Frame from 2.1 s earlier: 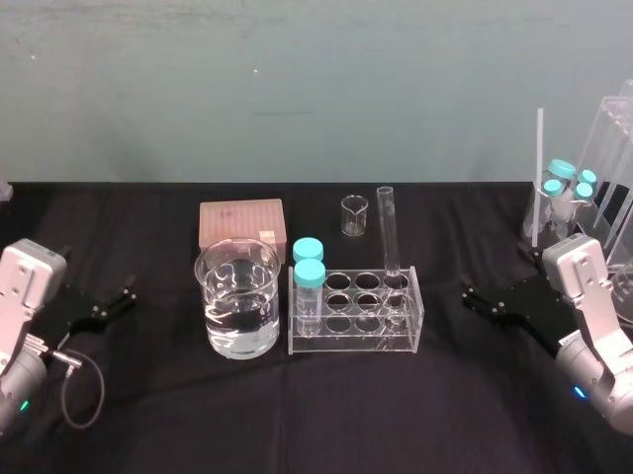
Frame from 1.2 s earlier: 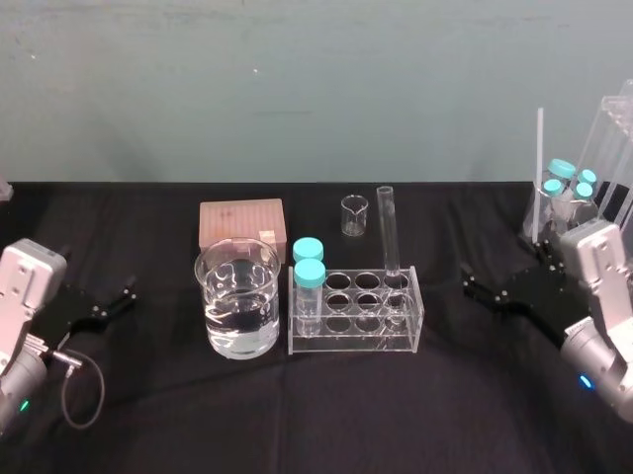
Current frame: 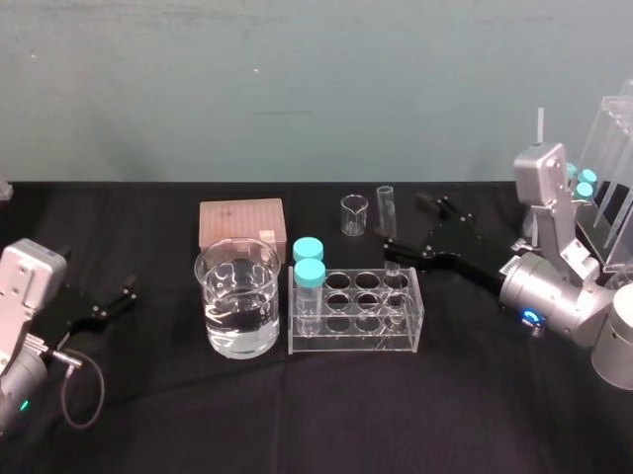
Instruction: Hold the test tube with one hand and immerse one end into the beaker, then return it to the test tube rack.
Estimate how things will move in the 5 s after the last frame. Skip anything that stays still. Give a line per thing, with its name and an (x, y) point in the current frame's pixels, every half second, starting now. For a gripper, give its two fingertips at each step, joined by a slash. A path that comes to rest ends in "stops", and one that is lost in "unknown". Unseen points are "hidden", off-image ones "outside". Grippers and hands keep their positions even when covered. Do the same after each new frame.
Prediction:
glass test tube: (391, 257) (391, 257) (391, 257) (391, 257) (392, 256) (394, 255) (393, 251) (393, 241) (396, 229) (407, 206) (423, 179)
robot's right gripper: (371, 229)/(412, 199) (356, 231)/(395, 201) (348, 233)/(387, 201) (350, 231)/(386, 202) (357, 224)/(378, 208) (364, 220)/(374, 212) (364, 218)/(374, 210) (365, 204)/(374, 196) (368, 191)/(378, 183) (379, 171)/(389, 163) (402, 136)/(413, 127)

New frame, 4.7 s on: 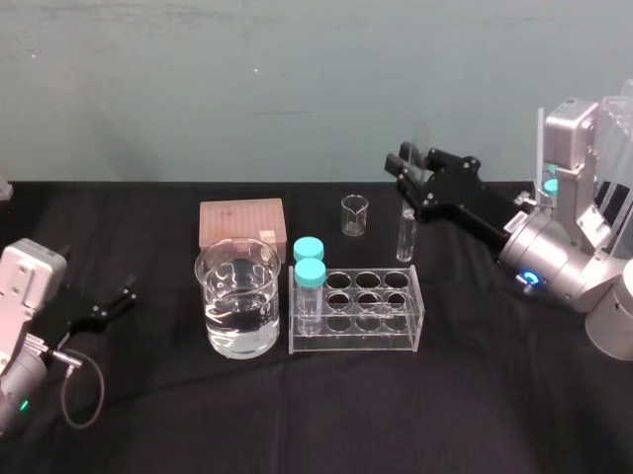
glass test tube: (412, 195) (429, 169) (428, 168) (427, 171) (425, 172) (422, 173) (403, 169) (339, 167) (276, 166) (254, 185) (245, 200)
robot's right gripper: (388, 153)/(399, 145) (405, 129)/(416, 121) (404, 129)/(416, 121) (402, 132)/(414, 124) (399, 133)/(411, 125) (398, 136)/(410, 128) (381, 124)/(392, 116) (295, 98)/(306, 88) (229, 120)/(238, 108) (219, 152)/(227, 141) (209, 168)/(216, 158)

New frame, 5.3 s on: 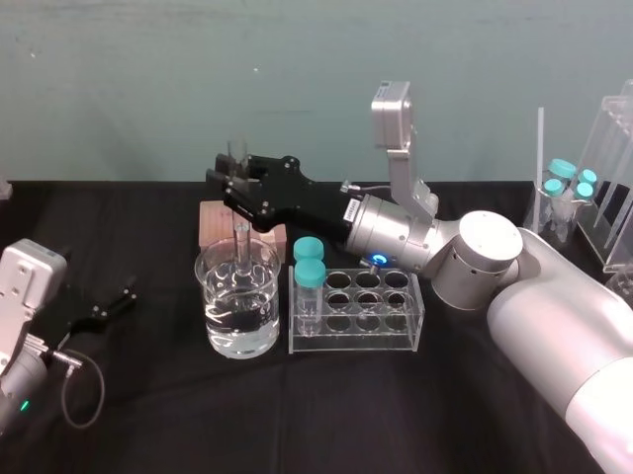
glass test tube: (240, 209) (237, 218) (237, 225) (239, 230) stops
robot's right gripper: (205, 174)/(212, 163) (199, 186)/(207, 175) (203, 197)/(210, 186) (203, 199)/(210, 189) stops

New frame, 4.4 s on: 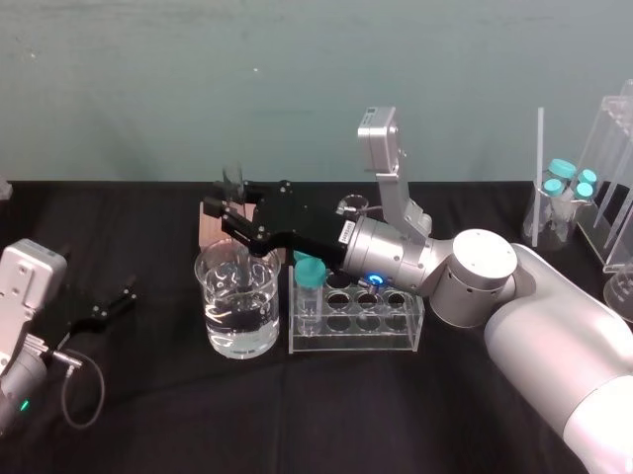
glass test tube: (239, 232) (239, 233) (239, 234) (239, 235) (244, 208) (249, 182) (292, 166) (359, 158) (405, 169) (420, 209) (413, 215)
robot's right gripper: (202, 201)/(210, 190) (202, 202)/(210, 191) (202, 203)/(210, 192) (203, 204)/(211, 193) (205, 195)/(212, 184) (210, 155)/(218, 143) (257, 96)/(267, 85) (354, 85)/(366, 75) (384, 128)/(396, 120) (396, 170)/(408, 163) (387, 179)/(399, 172)

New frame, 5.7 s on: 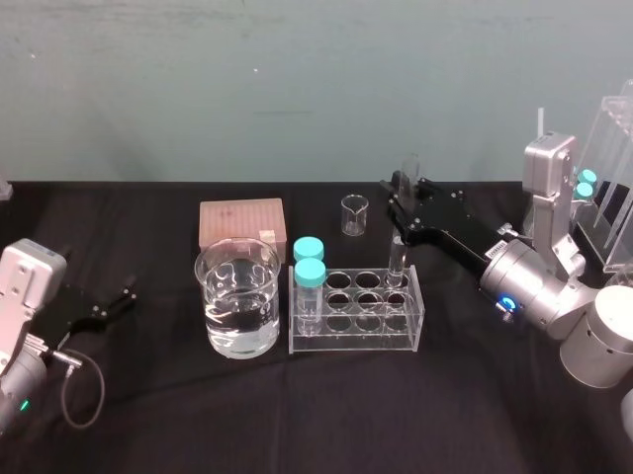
glass test tube: (403, 222) (399, 226) (398, 232) (397, 240) (397, 248) (396, 254) (394, 257) stops
robot's right gripper: (378, 183)/(389, 176) (374, 191)/(384, 184) (373, 195)/(384, 188) (371, 202)/(382, 196) (371, 209)/(381, 203) (369, 219)/(379, 213) (369, 219)/(379, 212) (359, 223)/(385, 206) (358, 217)/(400, 190) (436, 197)/(486, 174) (475, 237)/(527, 222)

